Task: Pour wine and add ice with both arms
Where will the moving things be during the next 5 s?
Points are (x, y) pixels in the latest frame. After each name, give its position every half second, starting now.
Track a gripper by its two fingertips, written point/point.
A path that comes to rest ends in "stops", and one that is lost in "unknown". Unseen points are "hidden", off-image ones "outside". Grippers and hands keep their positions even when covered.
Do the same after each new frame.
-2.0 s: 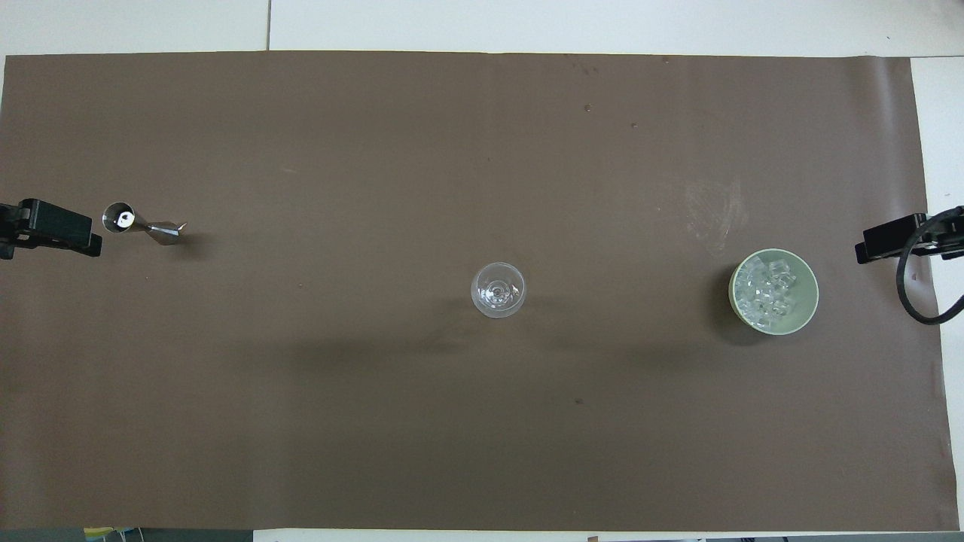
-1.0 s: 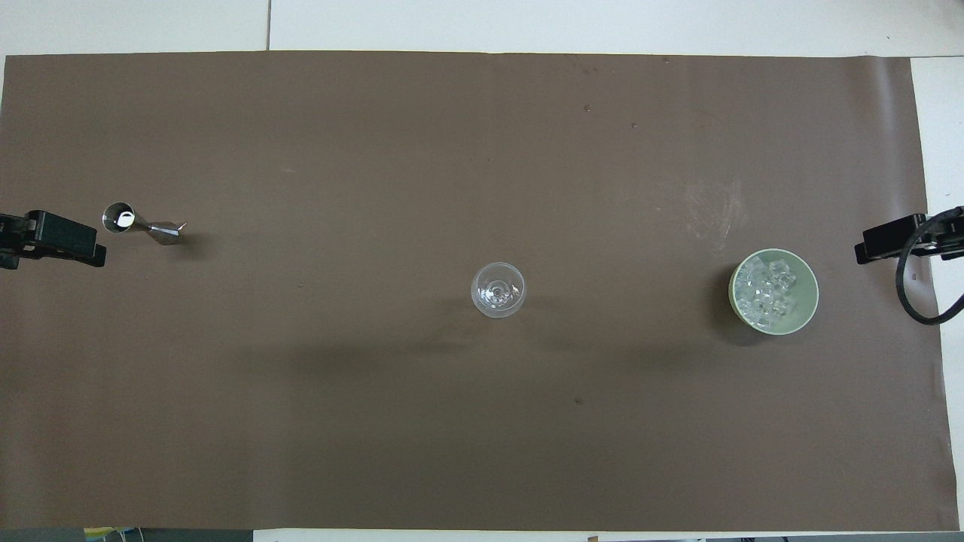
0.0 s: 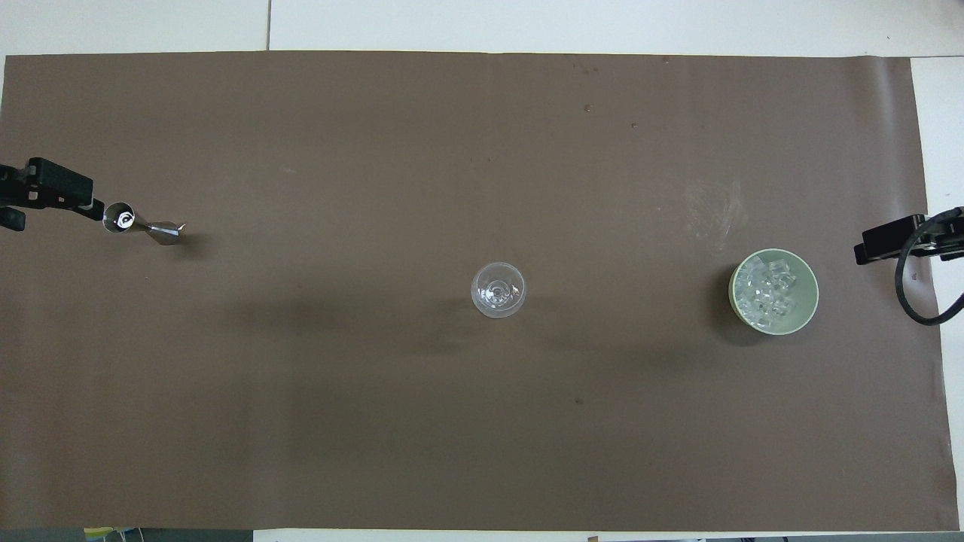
robot's left gripper: (96, 212)/(22, 222) (128, 157)/(62, 168) (100, 157)/(42, 181) (120, 160)/(82, 203) (86, 153)/(72, 207) (80, 177)/(80, 232) (86, 217)/(94, 269) (86, 203)/(100, 255) (85, 206)/(103, 255) (113, 220)/(137, 264) (122, 221)/(152, 265)

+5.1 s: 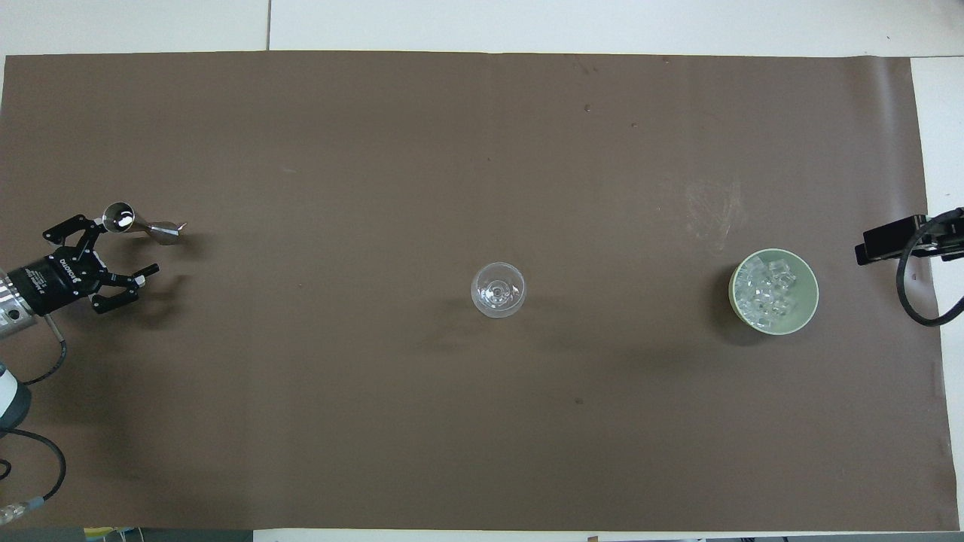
steel jigger: (142, 224) (142, 224) (142, 224) (140, 223) (134, 219) (130, 203) (159, 177) (221, 169) (304, 177) (389, 200) (440, 225)
robot's left gripper: (124, 220)/(155, 263) (131, 209)/(164, 251) (128, 206)/(162, 247) (136, 207)/(162, 237) (144, 210)/(152, 219) (132, 197)/(141, 207) (171, 156)/(181, 166) (234, 151)/(244, 163) (315, 172)/(323, 186) (389, 193)/(397, 207) (441, 216)/(447, 230)

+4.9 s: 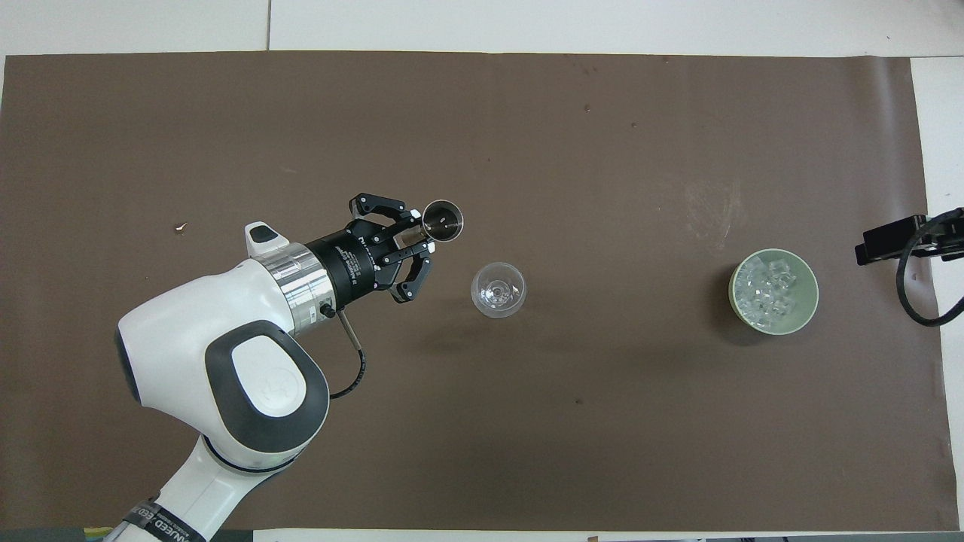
steel jigger: (437, 223) (456, 238) (464, 255) (464, 259) (463, 262) (461, 261) (460, 253) (459, 245) (457, 240) (454, 233) (455, 229)
robot's left gripper: (434, 213)/(441, 227) (453, 224)/(458, 238) (458, 236)/(461, 250) (459, 238)/(460, 251) (462, 239)/(462, 252) (463, 239)/(461, 251) (463, 234)/(461, 246) (464, 224)/(461, 235) (465, 221)/(461, 232) (460, 215)/(456, 226) (462, 209)/(457, 219)

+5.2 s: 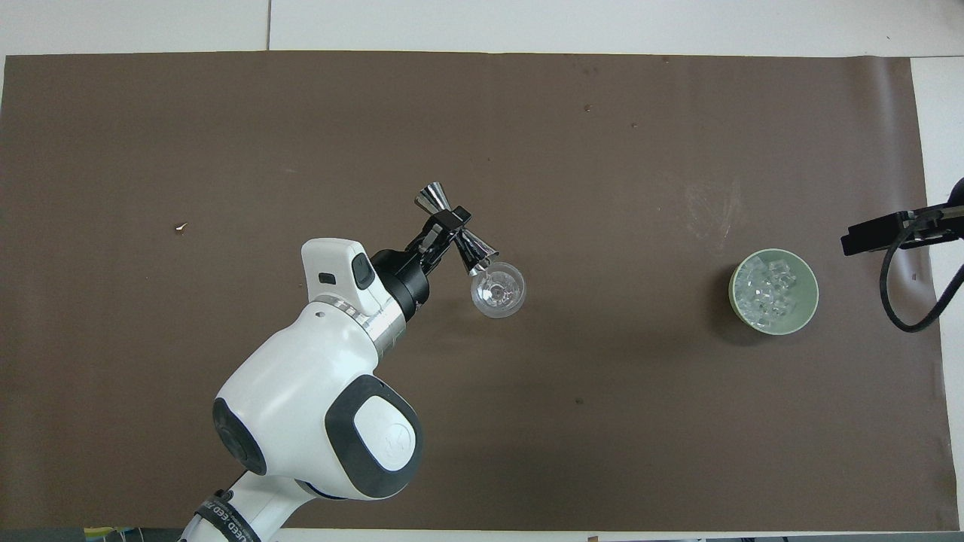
steel jigger: (456, 227) (464, 232) (464, 232) (465, 232) (454, 227) (370, 206) (226, 188) (154, 193) (126, 191) (119, 204) (131, 218)
clear ice cube: (756, 300) (756, 300) (756, 300) (756, 300) (756, 300) (756, 300) (756, 300) (756, 300) (756, 300) (758, 296) (764, 272)
robot's left gripper: (464, 209)/(458, 219) (473, 215)/(466, 223) (474, 215)/(466, 223) (474, 214)/(467, 223) (468, 210)/(466, 223) (385, 184)/(387, 199) (229, 177)/(236, 192) (159, 183)/(169, 194) (133, 180)/(144, 188) (126, 194)/(137, 201) (138, 208)/(149, 214)
robot's right gripper: (926, 234)/(849, 244) (828, 244)/(768, 261) (797, 265)/(755, 281) (790, 277)/(754, 291) (789, 280)/(754, 294) (781, 281)/(748, 295) (780, 283)/(749, 296) (773, 286)/(754, 294) (769, 286)/(757, 291) (770, 287)/(758, 292) (784, 265)/(771, 270)

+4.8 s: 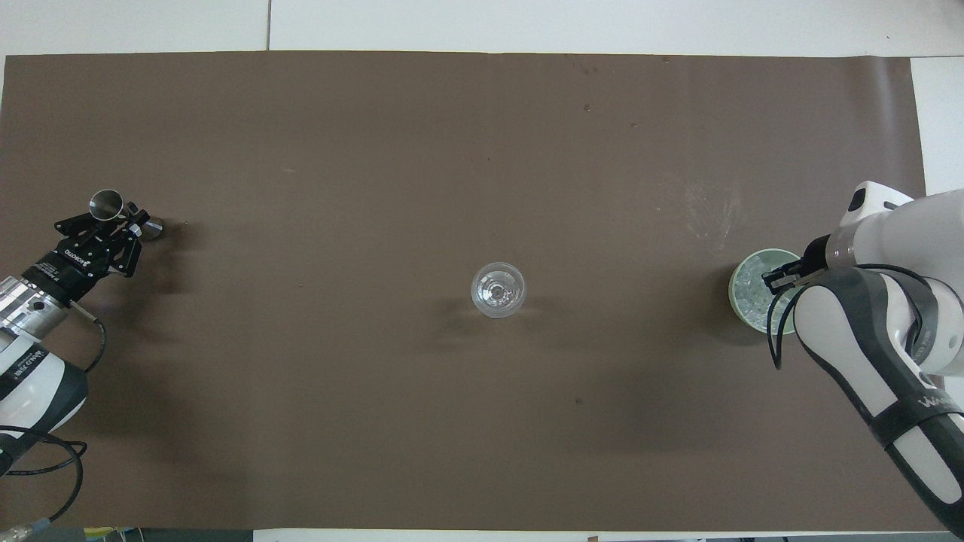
steel jigger: (127, 215) (136, 222) (137, 233) stops
clear ice cube: (767, 285) (760, 256) (635, 247) hidden hidden hidden hidden hidden (499, 289) stops
robot's left gripper: (132, 205)/(142, 211) (143, 209)/(153, 216) (126, 221)/(158, 243) (103, 232)/(146, 267) (64, 239)/(94, 290) (21, 201)/(22, 260) (62, 156)/(27, 211) (154, 157)/(97, 198) (129, 207)/(55, 222) (94, 225)/(16, 235) (104, 232)/(27, 241)
robot's right gripper: (779, 273)/(767, 279) (777, 248)/(763, 253) (668, 241)/(651, 243) (528, 268)/(509, 269) (511, 268)/(494, 269) (510, 278)/(493, 279) (514, 280)/(491, 282) (516, 277)/(491, 278) (603, 245)/(565, 248) (756, 229)/(703, 237) (887, 224)/(819, 235)

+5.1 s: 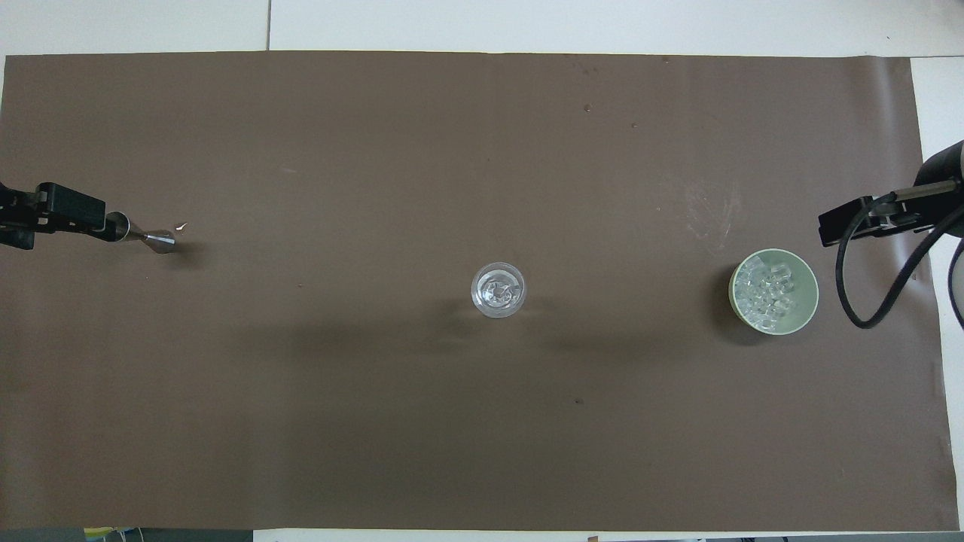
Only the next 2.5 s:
robot's right gripper: (913, 223)/(829, 236) (940, 237)/(852, 246) (933, 231)/(844, 244) (934, 238)/(847, 248) (945, 239)/(859, 247) (949, 239)/(862, 247)

